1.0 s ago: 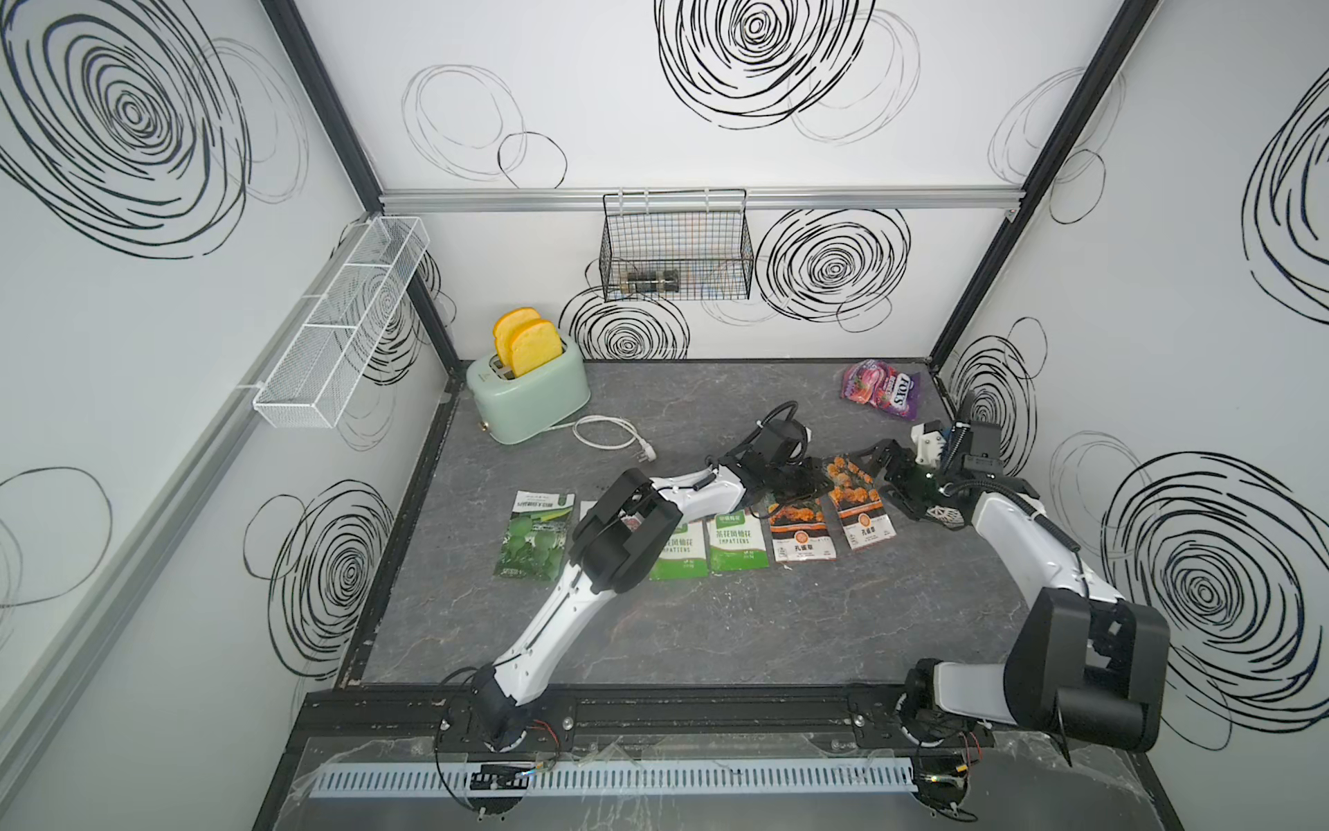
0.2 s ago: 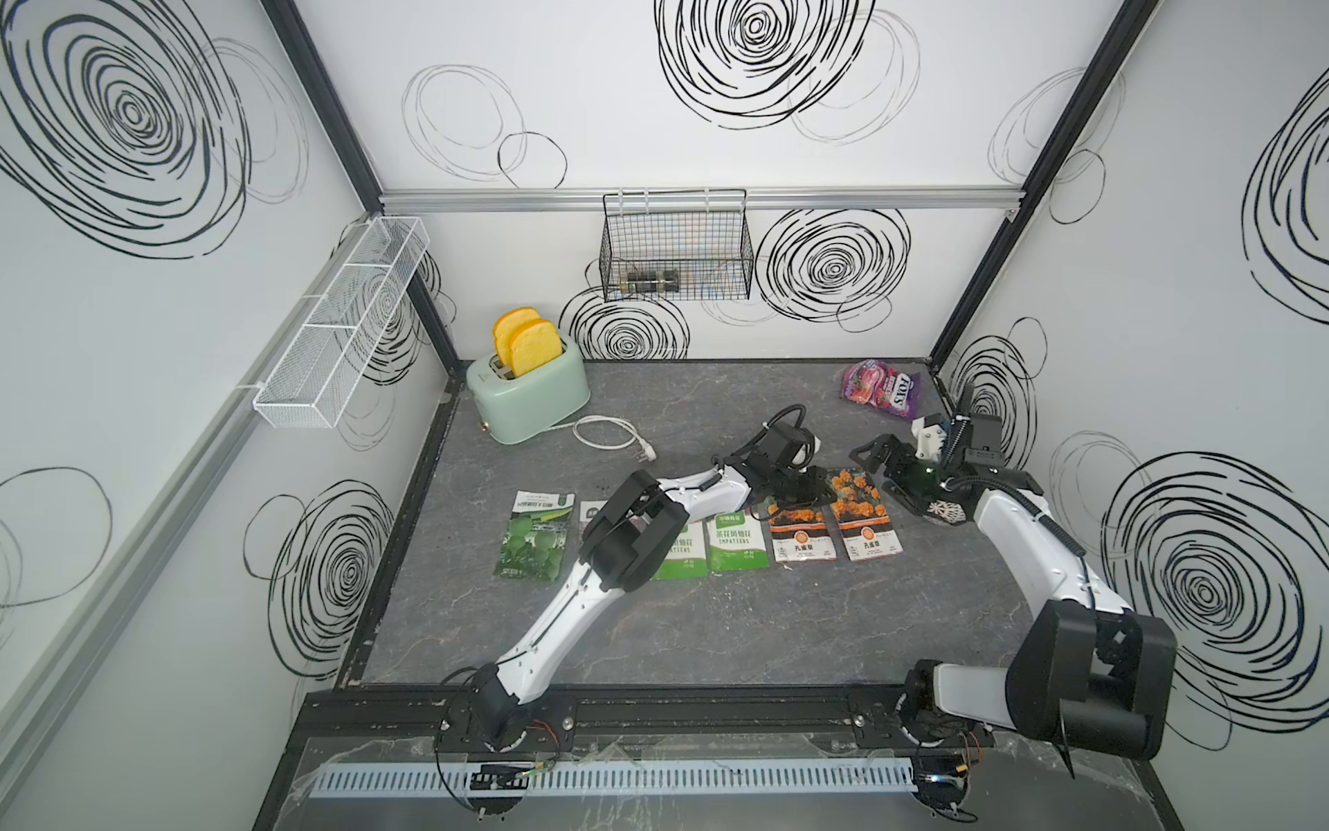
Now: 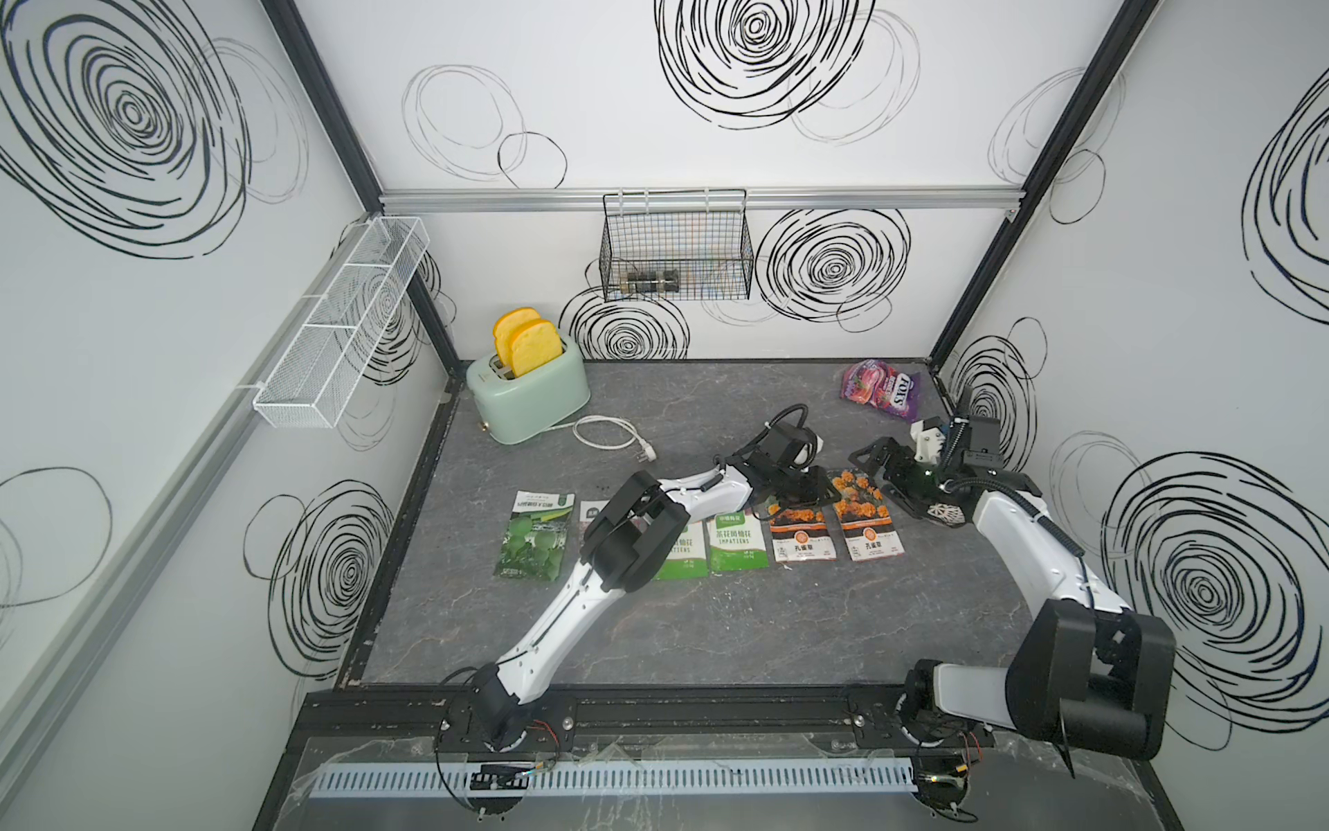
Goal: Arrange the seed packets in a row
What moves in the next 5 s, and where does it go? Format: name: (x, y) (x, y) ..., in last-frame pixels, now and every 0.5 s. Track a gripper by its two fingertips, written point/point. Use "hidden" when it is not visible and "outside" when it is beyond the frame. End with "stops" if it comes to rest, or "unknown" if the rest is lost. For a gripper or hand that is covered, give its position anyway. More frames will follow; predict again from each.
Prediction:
left gripper: (841, 497)/(835, 488) (853, 495)/(838, 473) (857, 468)/(837, 443) (821, 435)/(799, 410) (748, 438)/(729, 414) (669, 450)/(653, 427) (589, 463)/(578, 440) (573, 464)/(553, 450) (573, 462)/(540, 459) (566, 469)/(527, 469) (563, 467)/(521, 467)
right gripper: (849, 455)/(876, 484) (848, 460)/(875, 489) (849, 458)/(874, 487) (849, 442)/(873, 465) (840, 425)/(860, 445) (829, 408)/(845, 428) (818, 392)/(830, 411) (829, 421)/(849, 434) (844, 461)/(877, 467) stops

